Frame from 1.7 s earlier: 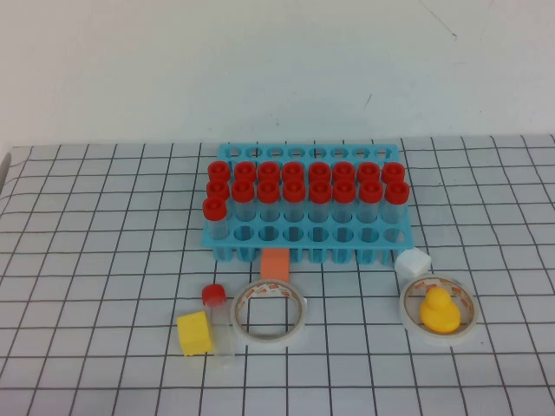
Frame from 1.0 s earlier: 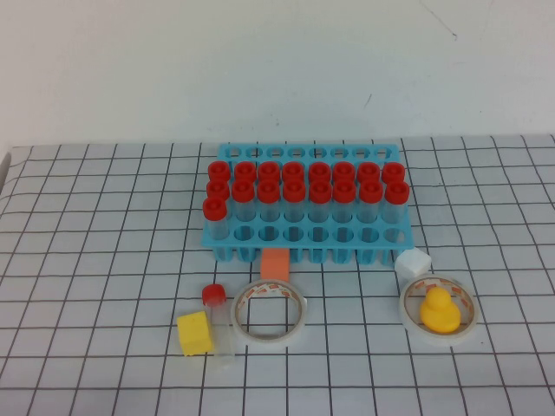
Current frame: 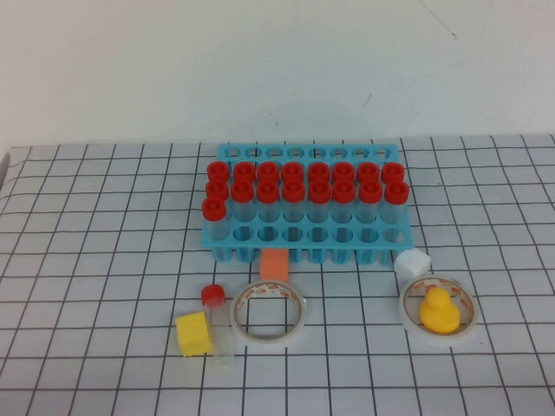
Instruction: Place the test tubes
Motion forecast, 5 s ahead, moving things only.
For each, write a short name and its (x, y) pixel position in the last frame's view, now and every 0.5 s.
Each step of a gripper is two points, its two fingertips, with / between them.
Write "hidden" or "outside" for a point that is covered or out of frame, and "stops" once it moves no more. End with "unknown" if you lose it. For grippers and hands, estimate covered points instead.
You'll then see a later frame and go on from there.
clear test tube with red cap: (219, 326) (219, 326) (219, 326) hidden hidden hidden hidden (219, 326) (225, 321) (222, 312) (176, 295)
white tape roll: (269, 315) (269, 315) (269, 315) (269, 315) (269, 315) (269, 315) (269, 315) (269, 315) (277, 315) (287, 315) (287, 315)
left gripper: outside outside (96, 324)/(121, 333) (173, 328)/(208, 338) (209, 329)/(251, 338) (208, 329)/(249, 335) (204, 332)/(242, 336) (204, 334)/(240, 337) (210, 331)/(239, 334) (204, 328)/(228, 335) (153, 331)/(182, 338)

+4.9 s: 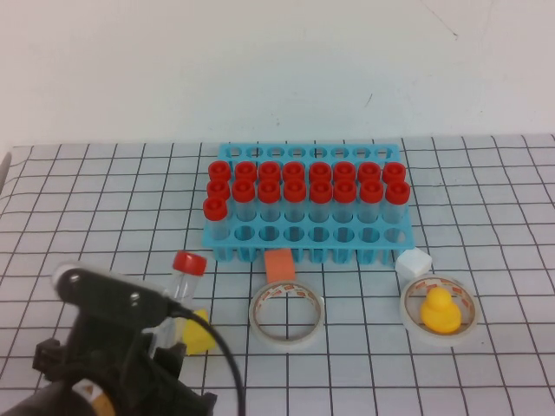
clear test tube with red cap: (176, 303) (178, 263) (179, 224) (182, 211) (181, 209) (187, 210) (189, 209) (199, 200) (223, 181) (242, 168) (254, 163)
left gripper: (152, 339)/(180, 347) (159, 301)/(191, 305) (166, 263)/(201, 263) (170, 252)/(204, 252) (168, 250)/(203, 251) (173, 253)/(207, 253) (165, 252)/(211, 255) (152, 251)/(216, 257) outside outside outside
right gripper: outside outside (331, 217)/(347, 182) (199, 175)/(221, 147) (162, 173)/(186, 148) (157, 178)/(180, 160) (153, 184)/(173, 172) (165, 175)/(183, 164) (191, 153)/(207, 143) (210, 141)/(228, 129) (216, 145)/(243, 125)

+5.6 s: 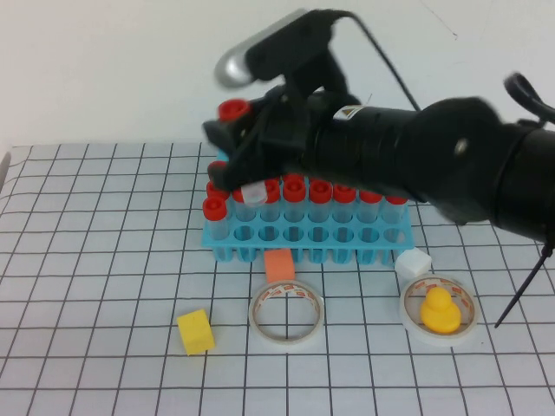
clear test tube with red cap: (245, 153) (239, 170) (234, 184) hidden hidden hidden hidden hidden hidden hidden hidden
right gripper: (206, 130)/(239, 120) (203, 143)/(236, 137) (203, 157)/(237, 156) (223, 180)/(249, 176) (227, 190)/(252, 186) (228, 197)/(253, 192) (228, 204)/(254, 199) (230, 212)/(256, 208) (229, 215)/(257, 210) (227, 216)/(259, 211) (230, 207)/(265, 201)

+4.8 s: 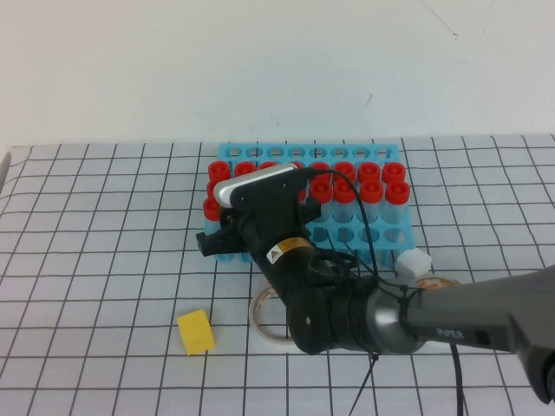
right gripper: (226, 217)/(260, 211) (236, 192)/(273, 186) (332, 205)/(357, 192) (468, 348)/(474, 332) outside outside outside outside outside outside outside

